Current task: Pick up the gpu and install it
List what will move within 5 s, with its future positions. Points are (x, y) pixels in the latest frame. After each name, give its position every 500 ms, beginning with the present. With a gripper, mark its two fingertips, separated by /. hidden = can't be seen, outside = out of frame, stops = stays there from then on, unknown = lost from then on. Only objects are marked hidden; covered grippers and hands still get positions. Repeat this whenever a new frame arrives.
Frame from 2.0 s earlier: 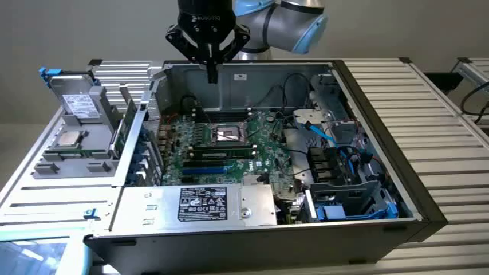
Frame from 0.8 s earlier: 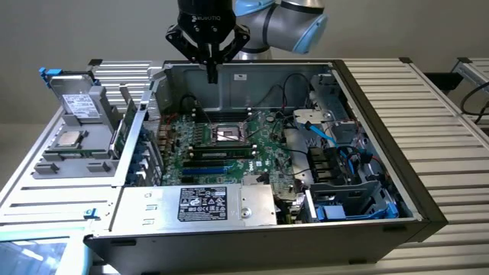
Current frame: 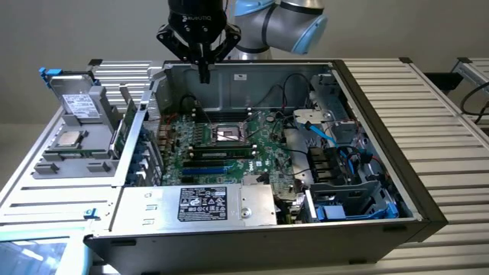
gripper: (204, 79)/(203, 79) (192, 79)/(191, 79) (187, 79)/(180, 79) (179, 79)/(170, 79) (168, 79)/(158, 78) (157, 78)/(148, 78) (148, 78)/(138, 77) (138, 78)/(129, 77) (130, 78)/(120, 77) (117, 78)/(107, 77) (113, 79)/(95, 77)

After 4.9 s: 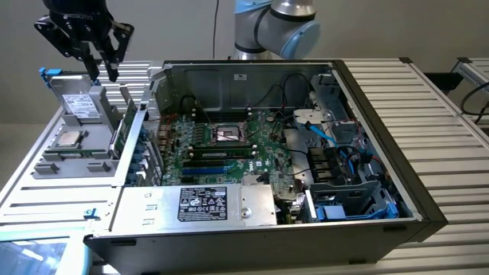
gripper: (113, 79)/(98, 77) (106, 79)/(89, 77) (103, 79)/(85, 78) (103, 79)/(85, 78) (103, 79)/(85, 78) (103, 80)/(85, 78) (105, 84)/(87, 82) (107, 88)/(89, 86) (109, 89)/(93, 87) (109, 91)/(92, 89) (109, 95)/(93, 93)

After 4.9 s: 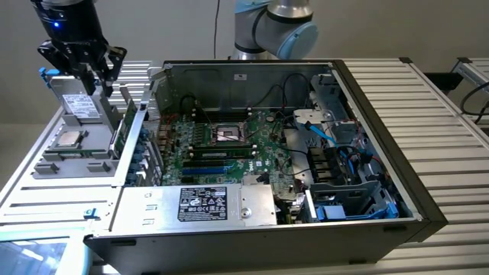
gripper: (109, 94)/(92, 92) (110, 98)/(94, 97) (111, 102)/(95, 101) (113, 106)/(97, 106) (116, 110)/(100, 109) (119, 113)/(103, 113) (121, 117)/(105, 116) (122, 120)/(107, 120) (124, 122)/(108, 122) stops

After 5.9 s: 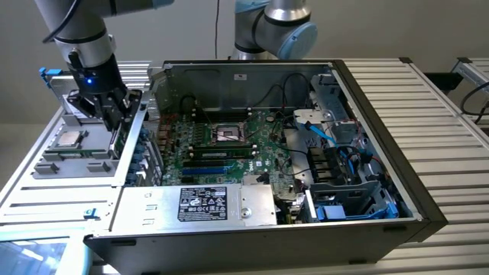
gripper: (126, 128)/(111, 129) (127, 130)/(112, 130) (127, 130)/(112, 130) (125, 130)/(114, 131) (125, 131)/(115, 131) (125, 131)/(115, 131) (125, 131)/(117, 131) (128, 131)/(119, 132) stops

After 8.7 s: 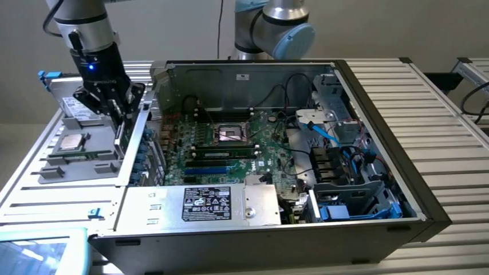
green graphics card: (127, 126) (127, 126) (127, 125) (127, 125) (126, 123) (125, 121) (124, 118) (123, 113) (121, 108) (118, 100) (115, 93)
gripper: (128, 127)/(120, 128) (129, 127)/(121, 127) (129, 126)/(120, 127) (128, 126)/(120, 127) (128, 123)/(120, 124) (128, 120)/(119, 121) (126, 116)/(118, 117) (124, 111)/(116, 112) (122, 104)/(113, 105) (118, 96)/(109, 97) (115, 87)/(105, 88)

